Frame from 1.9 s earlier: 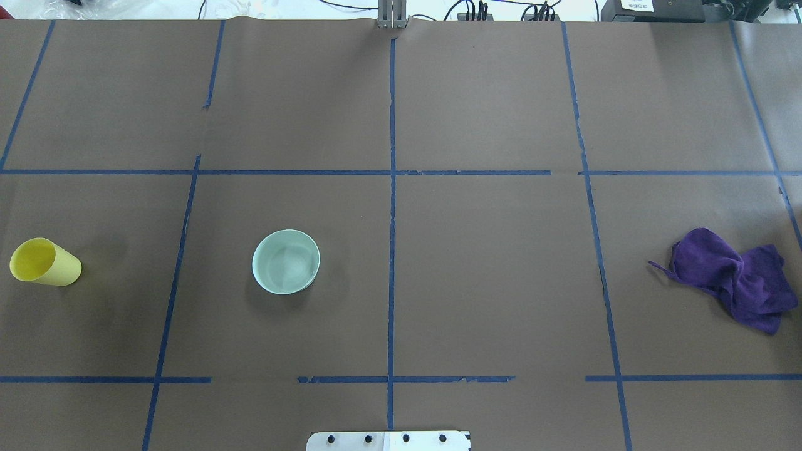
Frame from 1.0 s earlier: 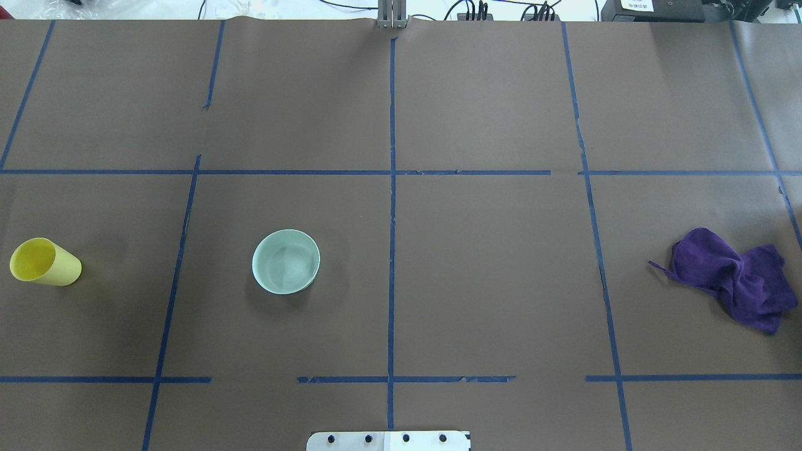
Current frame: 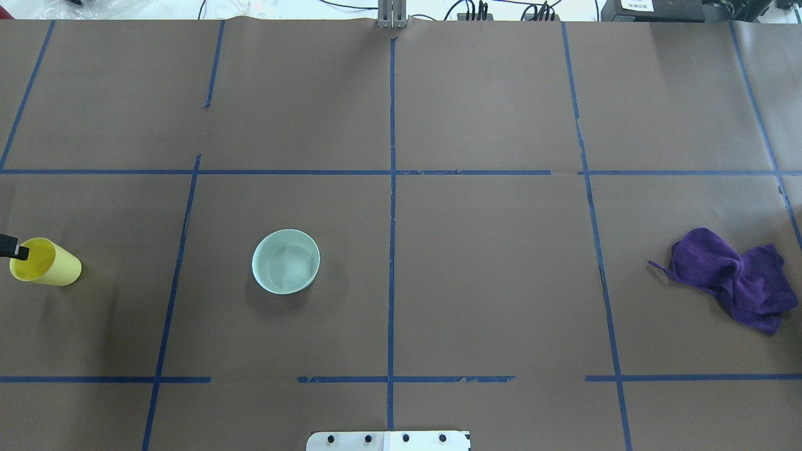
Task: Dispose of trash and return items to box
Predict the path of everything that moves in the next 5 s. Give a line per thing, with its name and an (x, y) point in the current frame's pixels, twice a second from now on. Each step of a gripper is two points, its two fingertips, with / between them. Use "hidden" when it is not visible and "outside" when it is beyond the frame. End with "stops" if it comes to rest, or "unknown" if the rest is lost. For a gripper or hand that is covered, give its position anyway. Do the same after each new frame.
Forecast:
yellow cup: (45, 262) (45, 262) (46, 262) (53, 258) (55, 248) (54, 234) (39, 198) hidden hidden hidden hidden
robot's left gripper: outside/(27, 254) outside/(37, 267) (8, 266)/(36, 266) (37, 263)/(38, 263) (39, 250)/(41, 249) (37, 238)/(38, 238) (8, 185)/(9, 185) outside outside outside outside
robot's right gripper: outside outside outside outside outside outside (754, 207)/(799, 202) (717, 256)/(758, 245) (733, 291)/(770, 272) (716, 287)/(752, 268) (719, 284)/(739, 274)

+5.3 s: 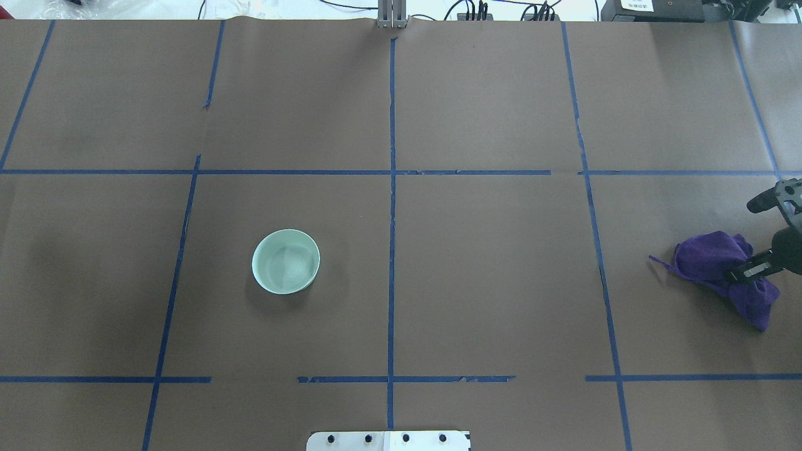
purple cloth: (728, 273) (759, 223) (779, 166) (793, 124) hidden hidden hidden hidden hidden hidden hidden
robot's left gripper: outside outside outside outside outside outside outside outside outside/(12, 108) (70, 143)/(115, 146) (151, 195)/(198, 196)
robot's right gripper: (728, 276)/(732, 274) (777, 226)/(780, 225) outside outside outside outside outside outside outside outside outside

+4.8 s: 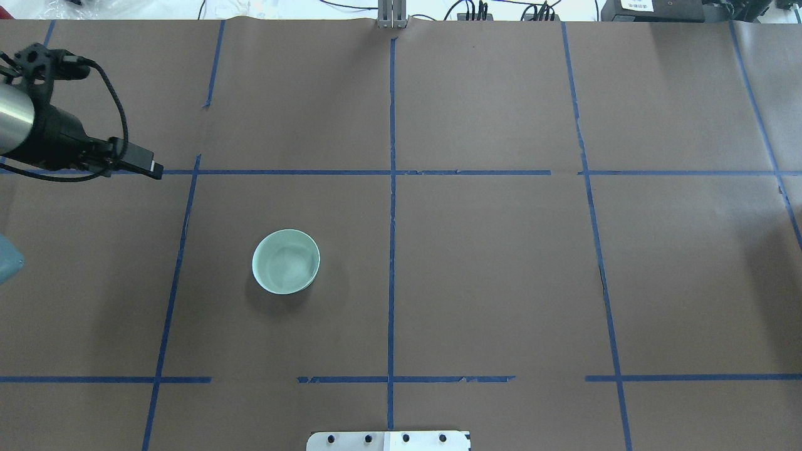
pale green bowl: (286, 262) (286, 262) (286, 262) (283, 265) (272, 244) (222, 196) (122, 164) (53, 149) hidden hidden hidden
robot's left gripper: (114, 171)/(160, 173) (200, 231)/(247, 228) (234, 264)/(278, 260) (251, 270)/(267, 269) (258, 264)/(260, 264) (200, 199)/(201, 199) (110, 170)/(112, 170) outside outside outside outside

